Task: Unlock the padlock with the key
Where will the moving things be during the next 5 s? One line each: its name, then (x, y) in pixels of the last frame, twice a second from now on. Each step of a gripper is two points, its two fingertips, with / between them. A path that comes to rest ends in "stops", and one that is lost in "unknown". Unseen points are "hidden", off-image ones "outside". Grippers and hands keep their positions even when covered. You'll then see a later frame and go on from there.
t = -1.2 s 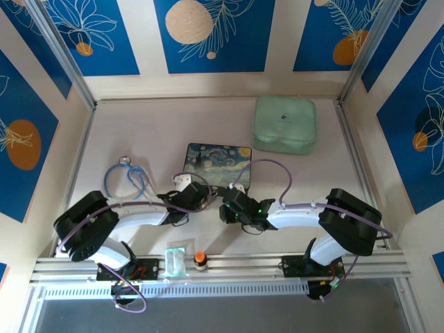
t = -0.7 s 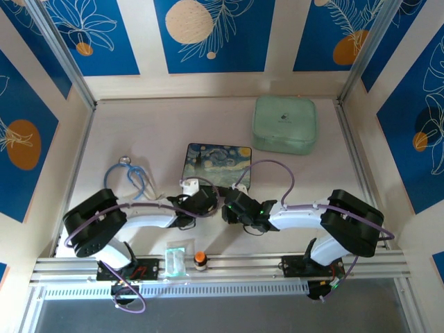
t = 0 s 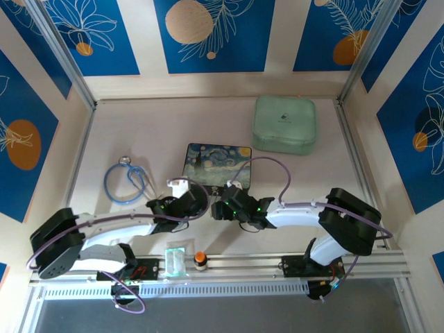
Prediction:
Starry Night tin box: (216, 169) (216, 169) (219, 169) (221, 169) (227, 171) (231, 170) (230, 167) (227, 163) (225, 162) (225, 162) (222, 161)
small brass padlock: (214, 203) (214, 203) (217, 202) (221, 202) (231, 203) (238, 204) (243, 199) (248, 192) (249, 185) (249, 180) (254, 189)
small silver key: (212, 215) hidden hidden hidden hidden (237, 216) hidden hidden hidden hidden hidden
robot's left gripper: (183, 201)/(201, 197) (175, 198)/(194, 194) (174, 199)/(192, 195) (173, 188)/(195, 189) (204, 176)/(217, 191) (213, 177)/(221, 193) (215, 179)/(222, 194) (217, 179)/(224, 193) (217, 179)/(223, 193) (216, 179)/(223, 192) (205, 176)/(214, 193)
robot's right gripper: (216, 208)/(231, 206) (213, 208)/(225, 206) (217, 207)/(225, 206) (223, 206)/(229, 206) (234, 207)/(238, 207) (239, 206)/(242, 206) (238, 200)/(241, 201) (240, 192)/(242, 193) (244, 184)/(245, 185) (249, 176)/(250, 178) (253, 196)/(254, 197)

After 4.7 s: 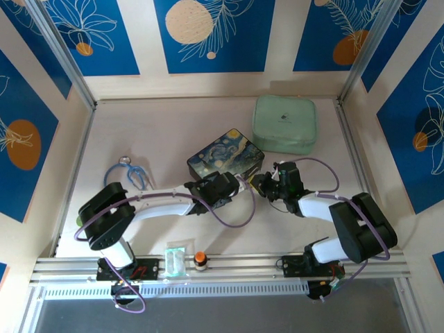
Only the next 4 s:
Starry Night tin box: (225, 162) (219, 161) (214, 160) (210, 158) stops
small brass padlock: (250, 182) (256, 194) (260, 202) stops
robot's left gripper: (216, 178)/(223, 193) (199, 173)/(210, 193) (187, 171)/(205, 188) (172, 169)/(193, 182) (167, 166)/(189, 177) (167, 167)/(192, 177) (161, 163)/(187, 167) (145, 161)/(171, 161) (123, 168)/(149, 167)
robot's right gripper: (251, 181)/(252, 182) (252, 195)/(254, 197) (259, 203)/(262, 205) (264, 203)/(272, 205) (262, 200)/(276, 203) (261, 181)/(285, 184) (269, 173)/(293, 175) (280, 167)/(304, 171) (292, 168)/(315, 172)

